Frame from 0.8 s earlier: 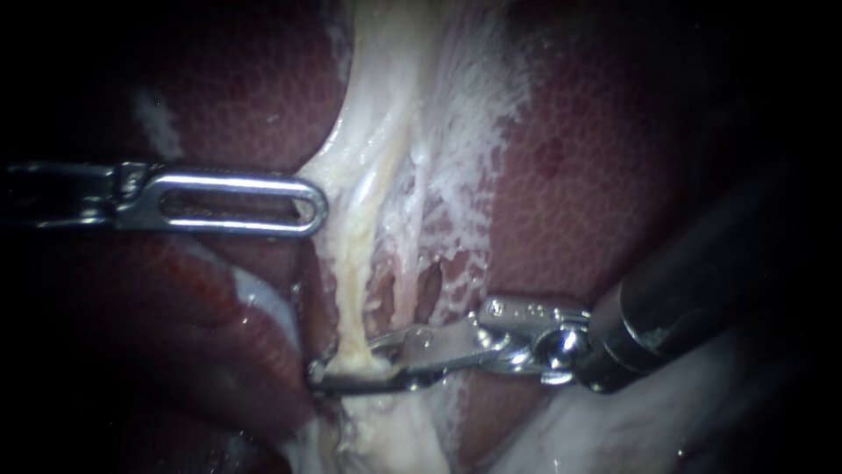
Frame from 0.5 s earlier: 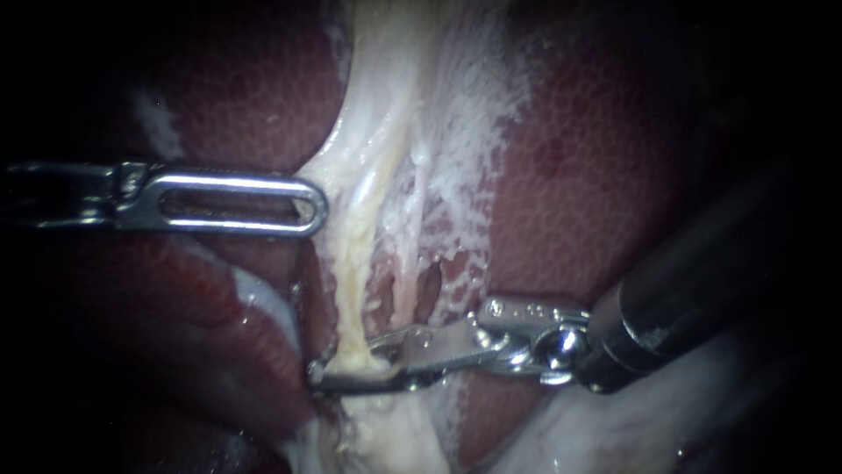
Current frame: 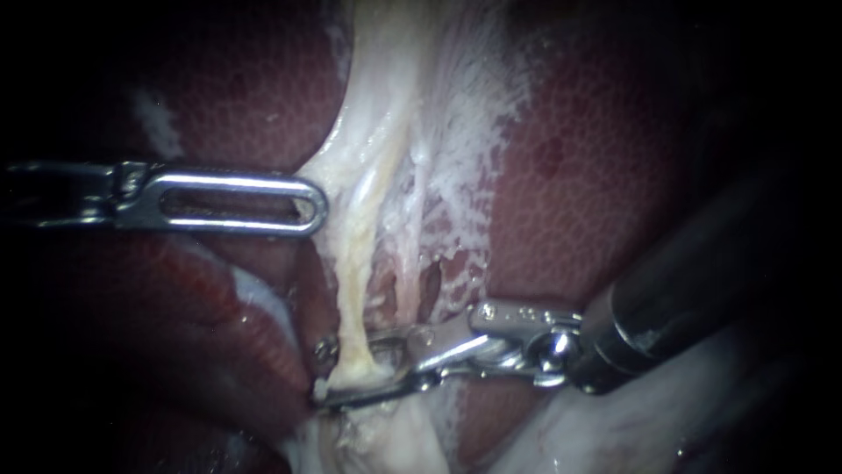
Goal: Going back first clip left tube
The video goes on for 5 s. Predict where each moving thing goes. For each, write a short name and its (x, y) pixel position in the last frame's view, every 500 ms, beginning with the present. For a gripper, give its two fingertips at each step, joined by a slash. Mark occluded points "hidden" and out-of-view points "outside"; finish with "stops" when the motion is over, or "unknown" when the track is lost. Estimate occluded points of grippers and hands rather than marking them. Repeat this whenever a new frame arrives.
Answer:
white surgical clip: (355, 378) (339, 384) (341, 385) (342, 386) (356, 374) (366, 364) (368, 361) stops
left gripper: (326, 207)/(322, 212) (325, 208)/(321, 213) (326, 208)/(322, 213) (327, 208)/(322, 213) (324, 198)/(319, 203) (321, 189)/(315, 195) (320, 188)/(315, 194) (320, 189)/(314, 194) (320, 189)/(314, 195) (324, 193)/(318, 198) (333, 200)/(327, 205)
right gripper: (318, 349)/(318, 402) (303, 342)/(303, 409) (304, 344)/(304, 410) (306, 346)/(305, 411) (318, 353)/(318, 419) (326, 357)/(328, 424) (325, 355)/(330, 422) (392, 311)/(399, 388) (475, 257)/(485, 345) (526, 223)/(538, 319) (527, 219)/(540, 318)

